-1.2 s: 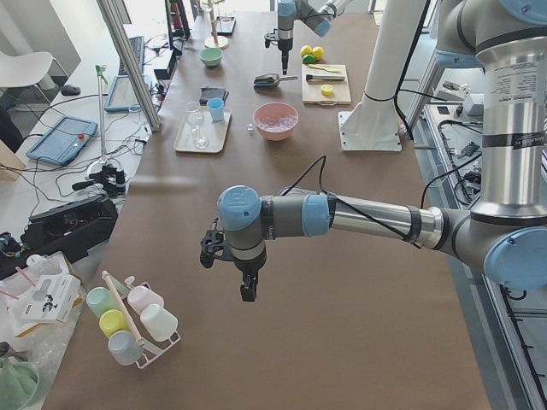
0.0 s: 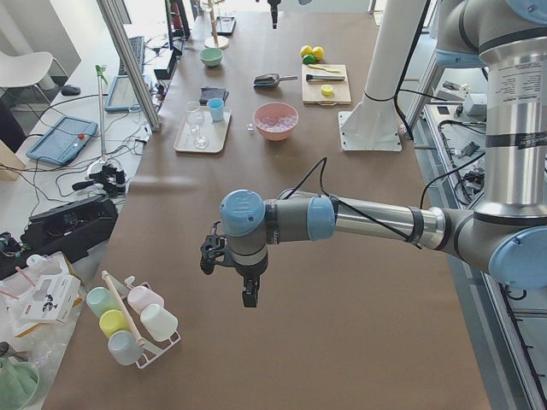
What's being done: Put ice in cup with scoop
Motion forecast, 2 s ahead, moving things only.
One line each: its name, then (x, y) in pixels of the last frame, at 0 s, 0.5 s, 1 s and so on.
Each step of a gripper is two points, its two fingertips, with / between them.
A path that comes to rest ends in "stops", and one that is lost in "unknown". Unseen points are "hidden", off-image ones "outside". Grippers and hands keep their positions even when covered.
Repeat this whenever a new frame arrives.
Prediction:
robot's left gripper: (253, 301)/(257, 268) (266, 297)/(269, 265) (281, 295)/(287, 264) (278, 300)/(286, 269) (278, 305)/(285, 273)
robot's right gripper: (274, 28)/(273, 19) (273, 10)/(274, 2) stops

